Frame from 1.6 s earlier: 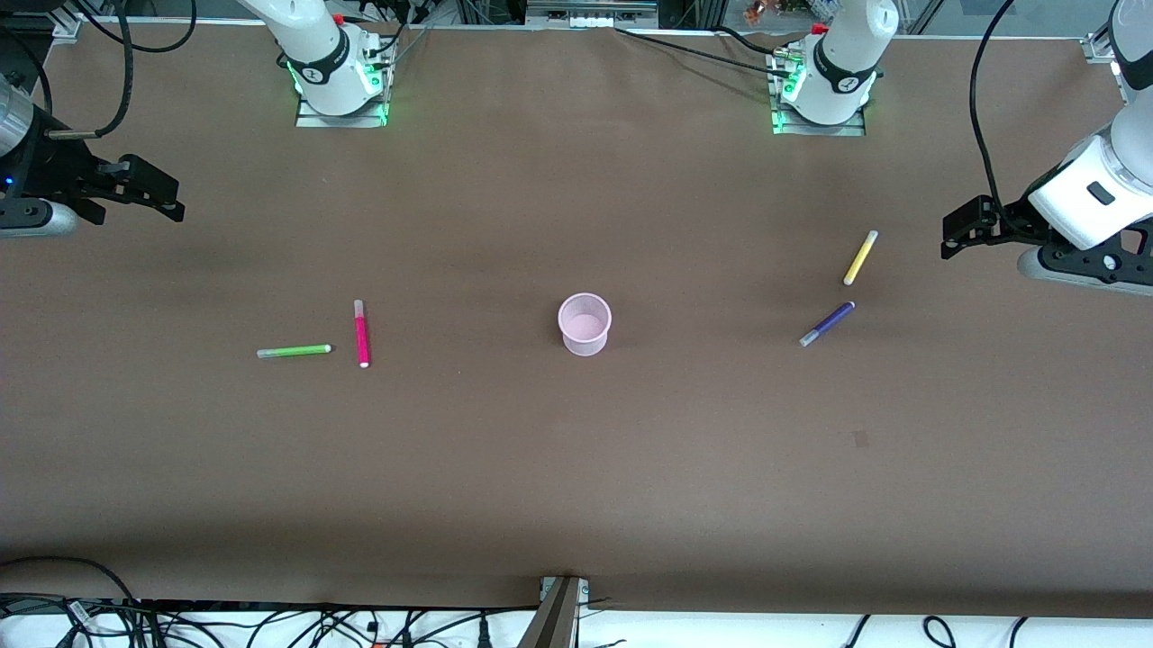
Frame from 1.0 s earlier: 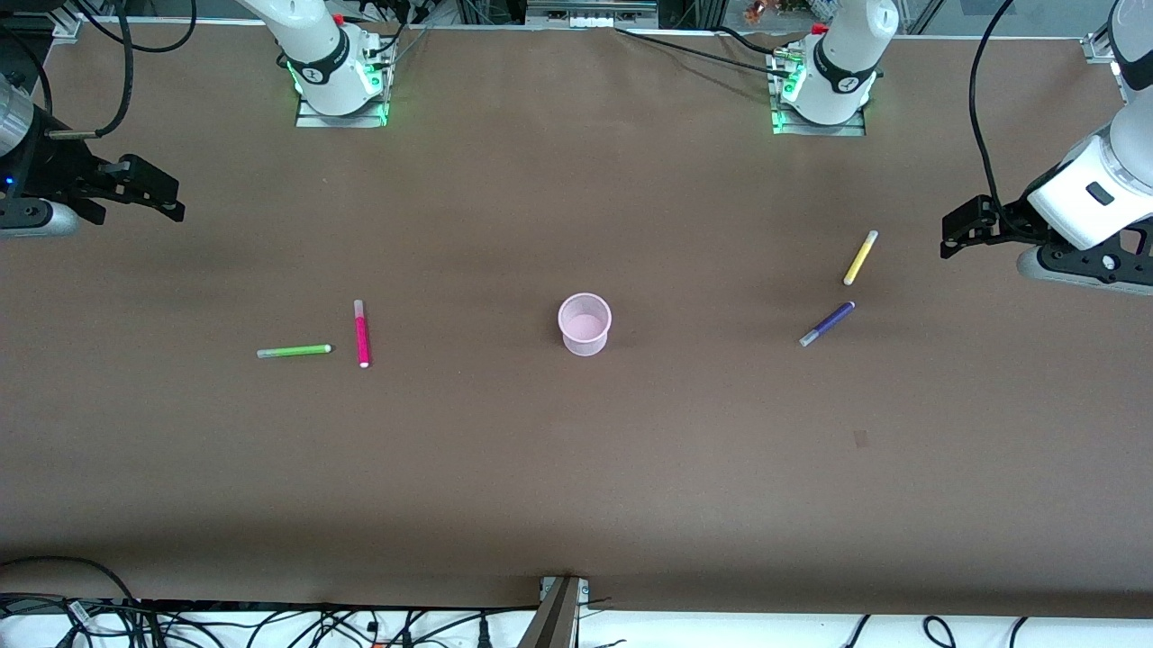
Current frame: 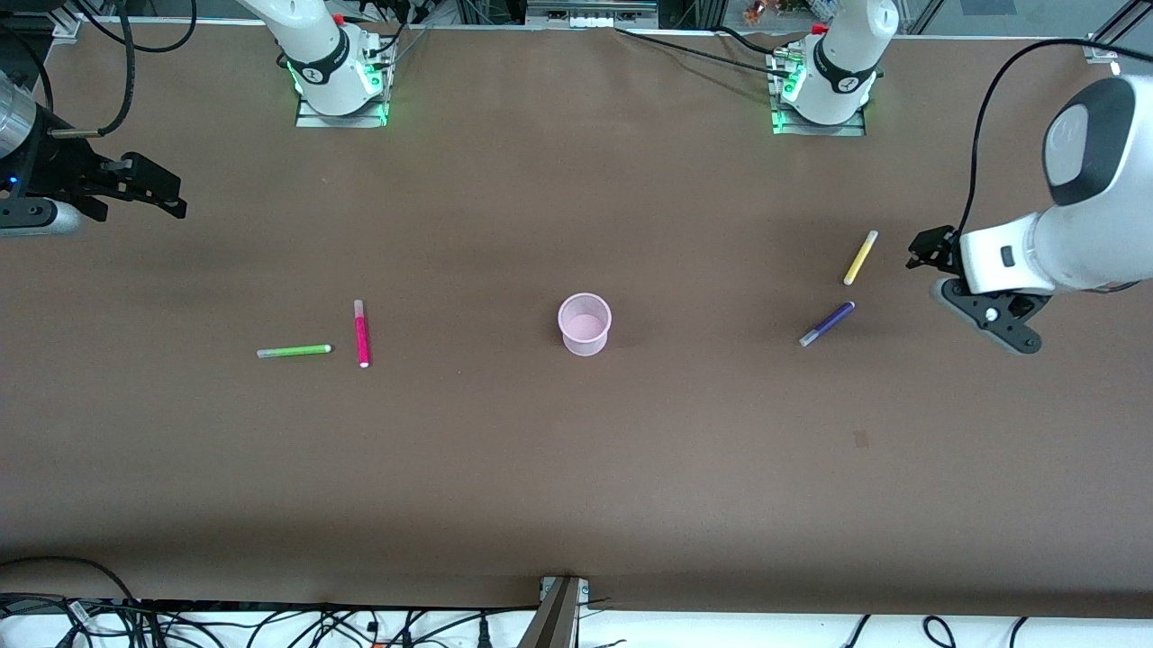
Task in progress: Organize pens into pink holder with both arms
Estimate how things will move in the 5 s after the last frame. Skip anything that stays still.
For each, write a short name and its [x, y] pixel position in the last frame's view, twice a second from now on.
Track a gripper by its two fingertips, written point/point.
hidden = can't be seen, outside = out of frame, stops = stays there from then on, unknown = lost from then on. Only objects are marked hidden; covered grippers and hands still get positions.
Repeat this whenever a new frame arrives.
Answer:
purple pen: [827, 324] [827, 324] [827, 324] [827, 324] [827, 324] [827, 324] [829, 326] [834, 332] [818, 327] [746, 310] [671, 305]
robot's left gripper: [913, 264]/[965, 301] [878, 281]/[918, 316] [842, 277]/[878, 310] [832, 292]/[855, 313] [830, 298]/[853, 319] [831, 300]/[852, 320] [837, 306]/[849, 317] [841, 311]/[847, 317] [841, 301]/[849, 308] [761, 274]/[770, 281] [675, 268]/[685, 274]

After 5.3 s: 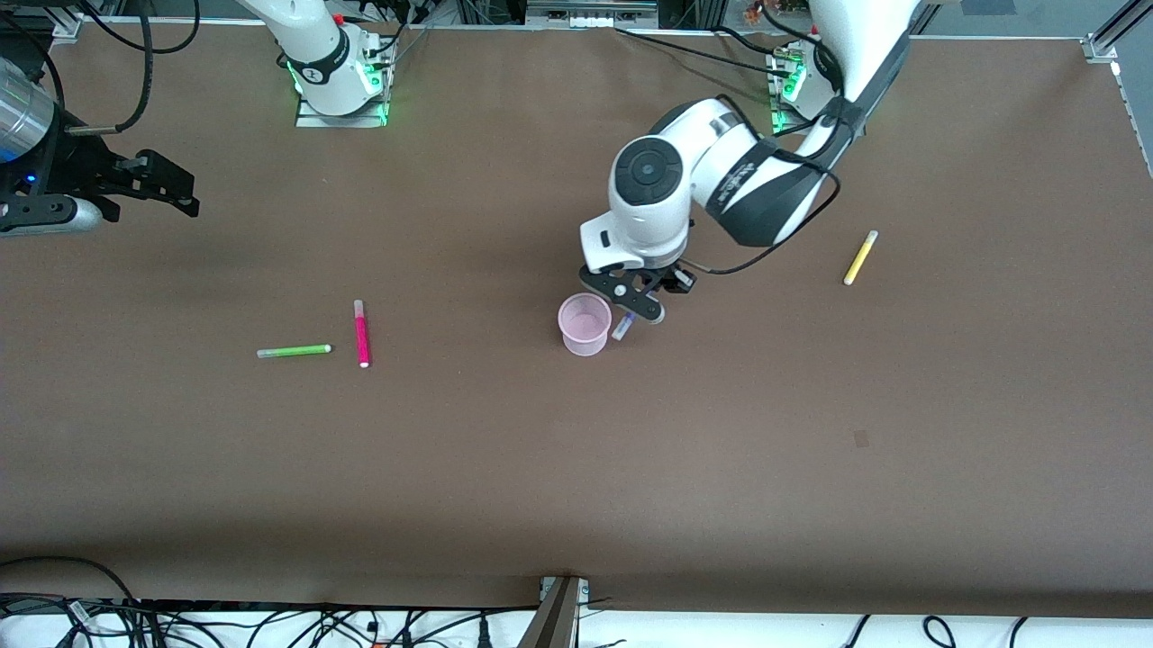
purple pen: [634, 311] [616, 309] [612, 307] [602, 304] [600, 304] [600, 304] [600, 306] [599, 309] [598, 312] [589, 324] [587, 326]
robot's left gripper: [648, 279]/[657, 284] [624, 289]/[632, 293] [630, 278]/[638, 283] [614, 278]/[622, 283] [615, 278]/[622, 283] [614, 278]/[621, 283] [612, 280]/[620, 284] [613, 284]/[621, 288] [610, 284]/[622, 291] [593, 279]/[630, 299] [634, 295]/[690, 312]
robot's right gripper: [121, 214]/[193, 210] [121, 214]/[193, 210] [120, 214]/[193, 210] [120, 214]/[192, 210] [120, 214]/[192, 210] [120, 214]/[192, 210] [120, 214]/[192, 210] [120, 214]/[192, 210] [136, 242]/[205, 238] [197, 285]/[258, 280] [258, 330]/[312, 324]

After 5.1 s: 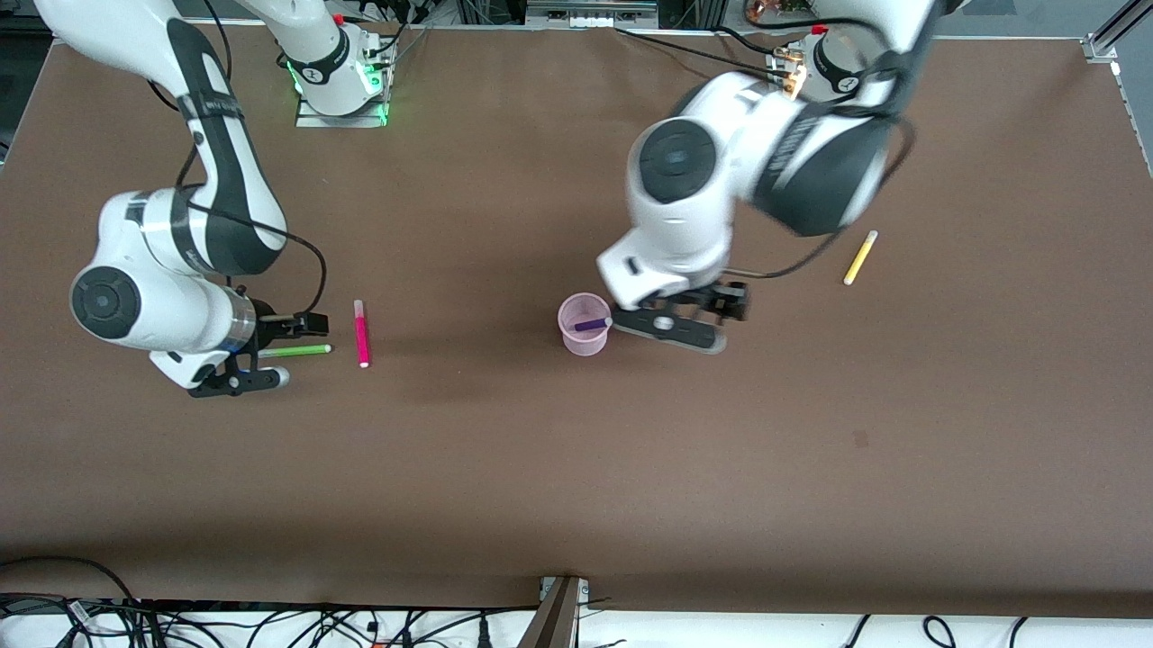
pink pen: [360, 333] [360, 333] [360, 333] [360, 333] [360, 333] [363, 335] [406, 325] [481, 302] [542, 302] [574, 318] [585, 329]
robot's left gripper: [663, 303]/[726, 318] [817, 340]/[893, 345] [895, 350]/[965, 359] [883, 329]/[949, 340] [897, 330]/[962, 339] [912, 324]/[980, 331] [913, 323]/[981, 330] [917, 322]/[986, 329] stops
robot's right gripper: [271, 338]/[323, 332] [314, 350]/[359, 343] [335, 350]/[370, 345] [350, 346]/[369, 343] [355, 348]/[368, 346] [358, 348]/[366, 347] [379, 351]/[388, 348] [477, 316]/[486, 310] [558, 315]/[567, 309] [584, 344]/[592, 339] [590, 347]/[598, 342]

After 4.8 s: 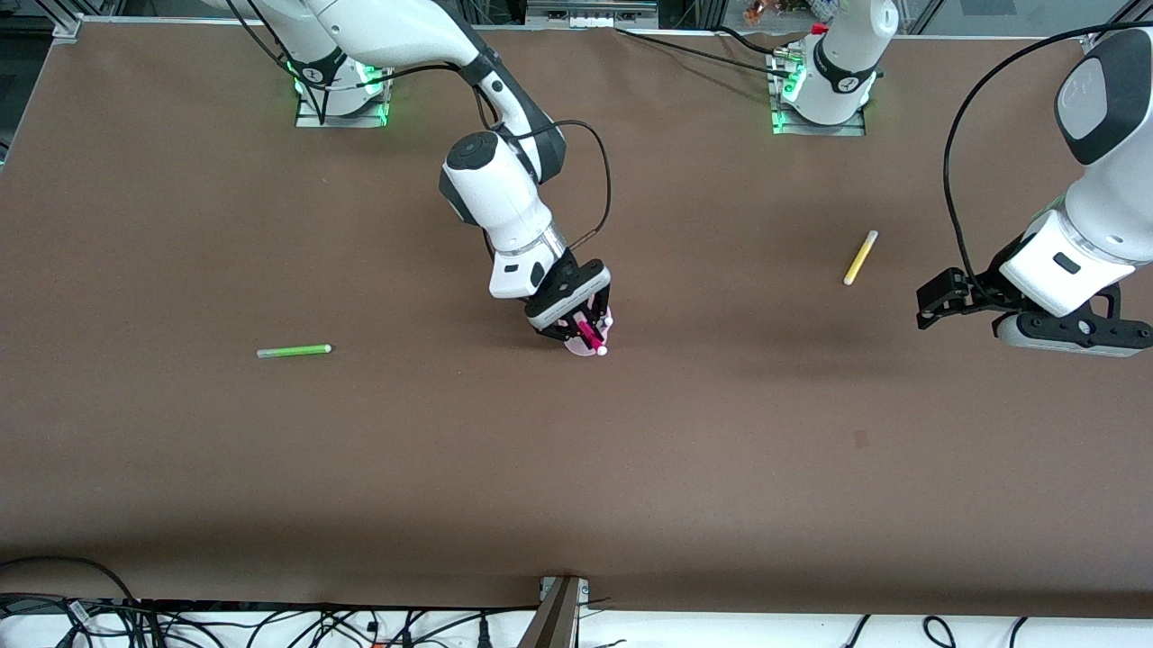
robot's left gripper: [921, 323]/[991, 330] [921, 323]/[991, 330] [921, 323]/[991, 330] [921, 323]/[991, 330] [921, 323]/[991, 330] [924, 320]/[994, 327] [931, 294]/[1002, 302] stops
robot's right gripper: [590, 346]/[598, 340] [593, 349]/[601, 343] [591, 350]/[601, 343] [577, 355]/[611, 333] [509, 350]/[562, 324] [356, 312]/[420, 296] [251, 258]/[315, 250] [171, 235]/[234, 232] [152, 231]/[218, 229] [138, 223]/[207, 222] [133, 219]/[204, 218]

